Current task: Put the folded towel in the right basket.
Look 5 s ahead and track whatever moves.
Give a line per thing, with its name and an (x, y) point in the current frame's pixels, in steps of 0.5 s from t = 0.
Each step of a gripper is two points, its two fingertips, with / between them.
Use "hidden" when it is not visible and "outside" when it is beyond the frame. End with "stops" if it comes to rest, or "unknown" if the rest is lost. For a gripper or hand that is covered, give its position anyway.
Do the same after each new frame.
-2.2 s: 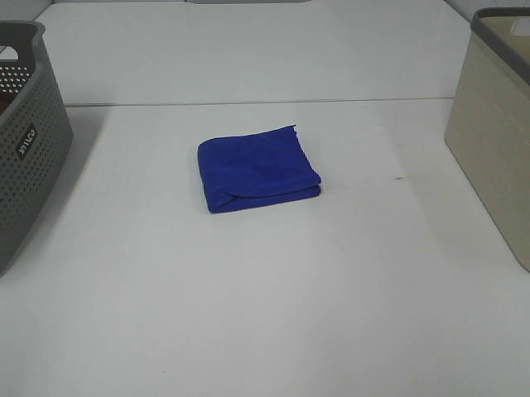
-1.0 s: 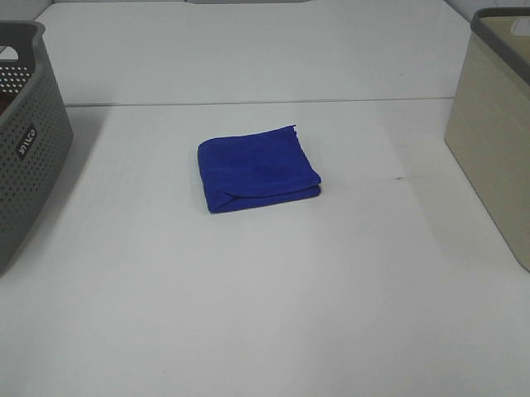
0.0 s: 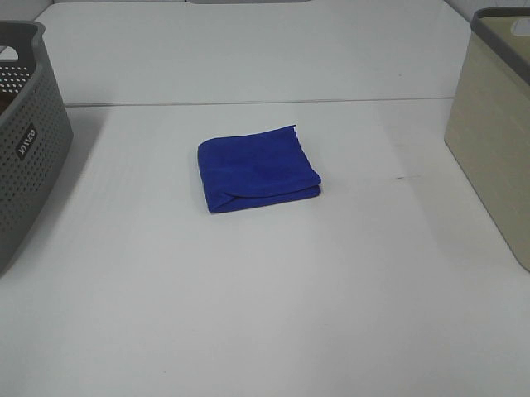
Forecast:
folded blue towel: (258, 169) (258, 169) (258, 169) (258, 169) (258, 169) (258, 169) (258, 169) (258, 169) (258, 169) (232, 174) (193, 171)
black robot gripper: outside outside outside outside outside outside (303, 107)/(355, 129) (296, 123)/(344, 146) (290, 139)/(333, 163) (251, 163)/(283, 175) (217, 170)/(226, 171)

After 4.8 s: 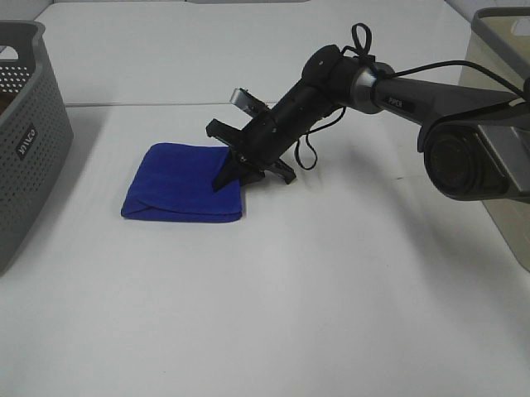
folded blue towel: (186, 183) (202, 153) hidden hidden hidden hidden hidden hidden hidden hidden hidden
black robot gripper: (215, 189)/(225, 189) (219, 141)/(226, 143) outside outside outside outside outside outside outside outside outside

